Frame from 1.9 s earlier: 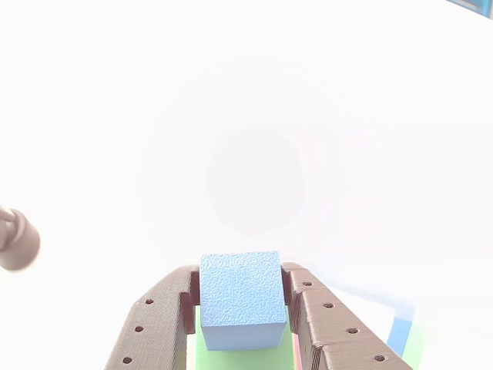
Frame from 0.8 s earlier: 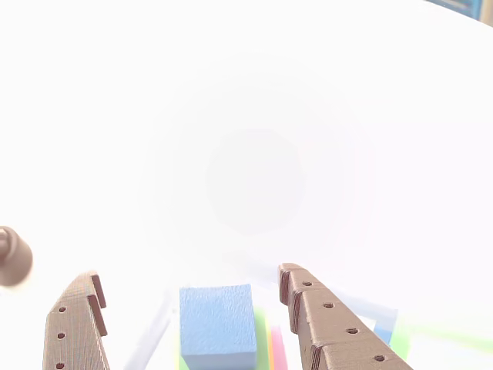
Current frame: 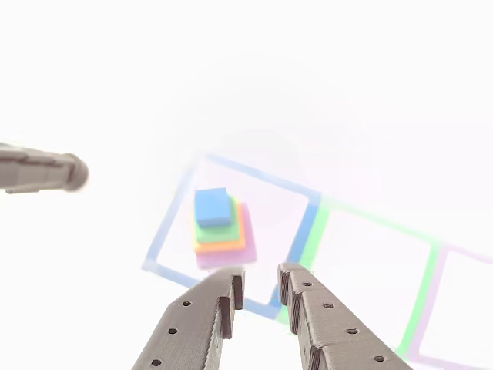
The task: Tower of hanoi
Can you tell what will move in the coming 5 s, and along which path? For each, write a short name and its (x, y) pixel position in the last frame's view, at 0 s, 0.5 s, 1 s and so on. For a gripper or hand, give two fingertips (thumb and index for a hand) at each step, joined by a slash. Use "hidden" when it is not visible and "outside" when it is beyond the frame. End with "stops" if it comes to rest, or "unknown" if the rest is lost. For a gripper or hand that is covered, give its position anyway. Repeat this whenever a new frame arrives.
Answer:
small blue cube: (212, 207) (186, 137) (217, 182) (165, 171) (112, 160) (70, 152) hidden hidden hidden (27, 300) (44, 336)
green block: (216, 220) (191, 152) (223, 199) (180, 182) (137, 165) (90, 157) (24, 183) (24, 215) (40, 248) (57, 282) (75, 324)
orange block: (219, 228) (194, 163) (226, 211) (195, 190) (163, 169) (123, 157) (55, 178) (55, 208) (72, 239) (89, 270) (105, 311)
large purple block: (225, 237) (203, 173) (235, 224) (212, 198) (189, 171) (158, 154) (94, 171) (93, 198) (108, 227) (123, 256) (134, 294)

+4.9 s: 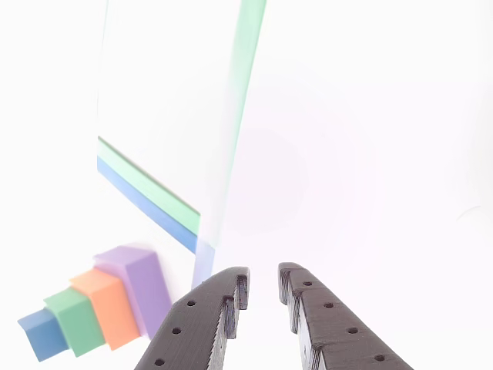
small blue cube: (44, 335) (42, 343) (43, 343) (29, 314) (27, 310) (27, 310) (27, 310) (27, 310) (28, 310) stops
green block: (75, 321) (75, 333) (75, 333) (61, 304) (59, 301) (59, 301) (59, 301) (59, 301) (60, 301) stops
orange block: (106, 308) (104, 321) (105, 321) (93, 295) (92, 291) (92, 291) (92, 291) (92, 291) (93, 292) (95, 292) (98, 293)
large purple block: (135, 291) (132, 305) (133, 305) (125, 281) stops

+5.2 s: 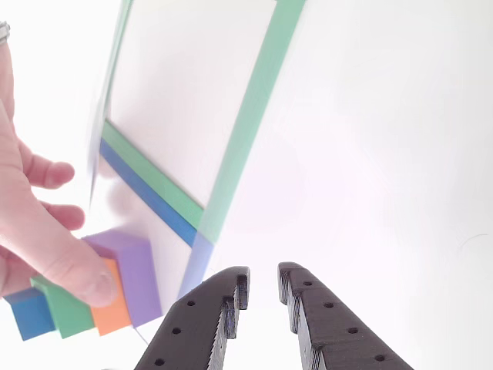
green block: (64, 303) (62, 301) (61, 299) (59, 297) (62, 298) (34, 219) hidden hidden hidden hidden hidden
orange block: (99, 293) (96, 291) (94, 289) (92, 287) (94, 289) (75, 215) hidden hidden hidden hidden hidden
large purple block: (124, 278) (124, 278) (124, 278) (124, 278) (127, 278) (118, 206) hidden hidden hidden hidden hidden
human hand: (106, 298)/(37, 282) (91, 304)/(27, 289) (75, 310)/(16, 295) (60, 317)/(6, 302) (135, 282)/(68, 261) (123, 180)/(47, 167) outside outside outside outside outside

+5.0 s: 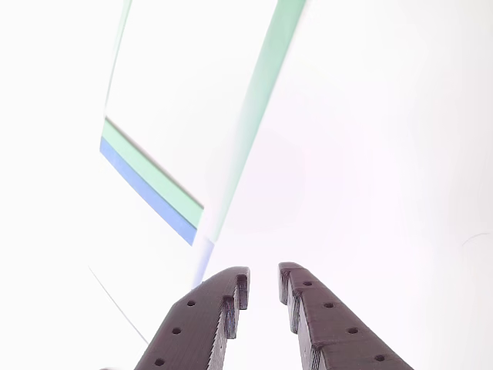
small blue cube: hidden hidden hidden hidden hidden hidden hidden hidden hidden (375, 128) (296, 120)
green block: hidden hidden hidden hidden hidden hidden hidden hidden hidden (365, 143) (291, 138)
orange block: hidden hidden hidden hidden hidden hidden hidden hidden hidden (357, 158) (288, 153)
large purple block: hidden hidden hidden hidden hidden hidden hidden hidden hidden (351, 170) (286, 166)

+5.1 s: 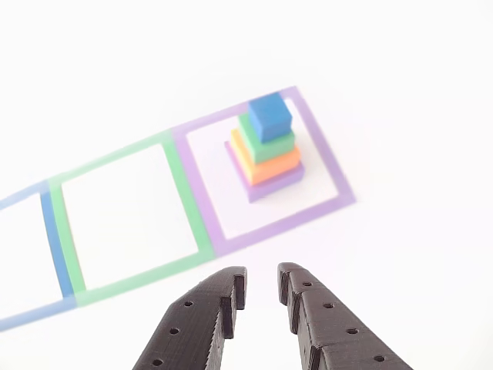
small blue cube: (270, 117) (230, 147) (194, 193) (158, 239) (164, 249) (193, 254) (202, 277) (199, 290) (206, 285) (226, 281) (234, 280)
green block: (267, 136) (229, 167) (196, 217) (163, 270) (169, 286) (194, 294) (202, 317) (201, 329) (202, 327) (213, 307) (228, 277)
orange block: (265, 151) (230, 184) (200, 237) (171, 295) (176, 315) (199, 325) (206, 345) (205, 354) (207, 353) hidden hidden
large purple block: (264, 164) (232, 198) (203, 252) (178, 312) (184, 335) (205, 345) (211, 360) (208, 365) hidden hidden hidden
black robot gripper: (242, 269)/(283, 264) (223, 267)/(283, 264) (150, 268)/(283, 264) (100, 270)/(283, 264) (95, 271)/(283, 264) (95, 271)/(283, 264) (95, 271)/(283, 264) (103, 270)/(283, 264) (150, 266)/(283, 264) (178, 265)/(284, 265) (187, 266)/(285, 265)

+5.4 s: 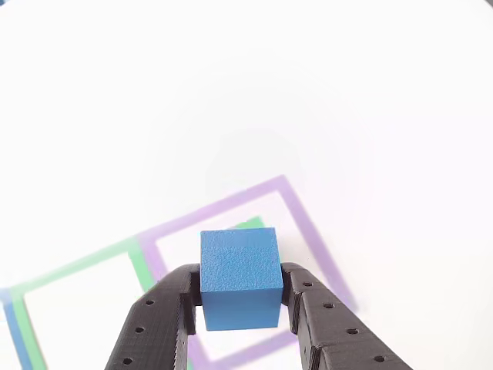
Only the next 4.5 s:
small blue cube: (241, 278) (241, 278) (241, 278) (241, 278) (241, 278) (241, 278) (241, 278) (240, 277) (199, 286) (109, 287)
green block: (240, 252) (293, 182) (355, 137) (430, 129) (478, 129) (484, 141) hidden hidden hidden (364, 152)
orange block: hidden hidden (348, 153) (417, 152) (463, 166) (477, 178) (490, 166) hidden (450, 188) (354, 186)
large purple block: hidden hidden (342, 163) (405, 169) (449, 195) (465, 220) (480, 225) (484, 224) (440, 231) (346, 208)
black robot gripper: (195, 266)/(286, 265) (195, 266)/(286, 265) (195, 266)/(286, 265) (195, 266)/(286, 264) (195, 266)/(286, 264) (195, 265)/(286, 264) (190, 265)/(286, 264) (166, 265)/(285, 264) (164, 267)/(283, 264) (235, 268)/(283, 264)

